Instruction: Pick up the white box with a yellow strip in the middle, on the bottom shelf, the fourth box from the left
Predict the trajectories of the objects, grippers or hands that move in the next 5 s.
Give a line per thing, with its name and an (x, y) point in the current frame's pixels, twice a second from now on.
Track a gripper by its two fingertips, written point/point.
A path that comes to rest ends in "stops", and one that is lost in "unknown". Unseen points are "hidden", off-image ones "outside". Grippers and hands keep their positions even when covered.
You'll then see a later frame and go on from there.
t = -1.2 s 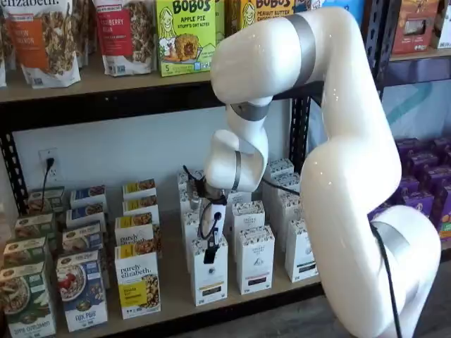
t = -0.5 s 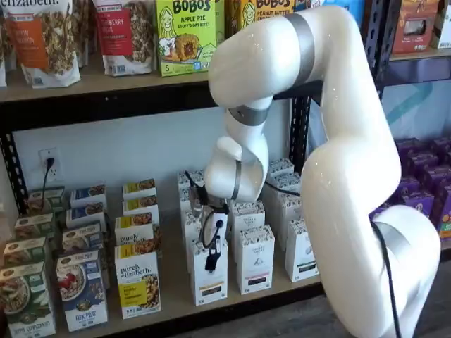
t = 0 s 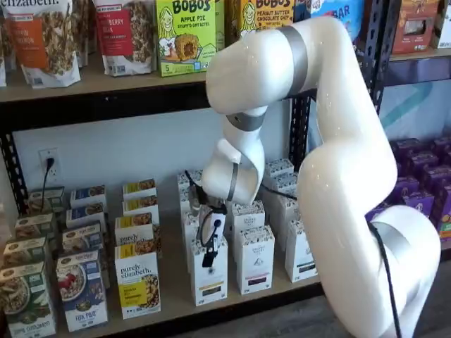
gripper: (207, 265)/(202, 240) (205, 260)/(200, 235) (207, 255)/(202, 231) (209, 256)/(203, 234) (211, 259)/(205, 238) (211, 261)/(205, 240) (213, 263)/(207, 242) (213, 264)/(208, 246) (212, 263)/(208, 247) stops

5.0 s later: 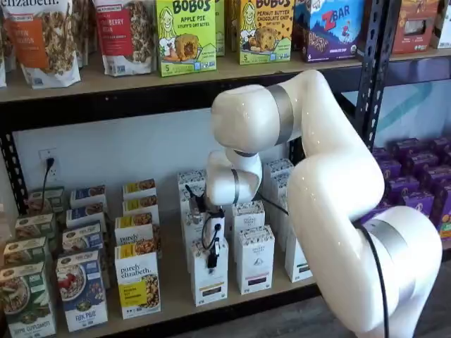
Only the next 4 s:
white box with yellow strip: (209, 270) (209, 272) (210, 275) (211, 280) (214, 283) (219, 280) (222, 267) (227, 252) (232, 237)
gripper: (212, 262)/(208, 250) (211, 263)/(208, 251) (213, 265)/(210, 252) (214, 270)/(210, 257) (218, 274)/(214, 260) (225, 270)/(220, 256) (227, 254)/(223, 239) (235, 233)/(229, 219) (239, 220)/(233, 206)

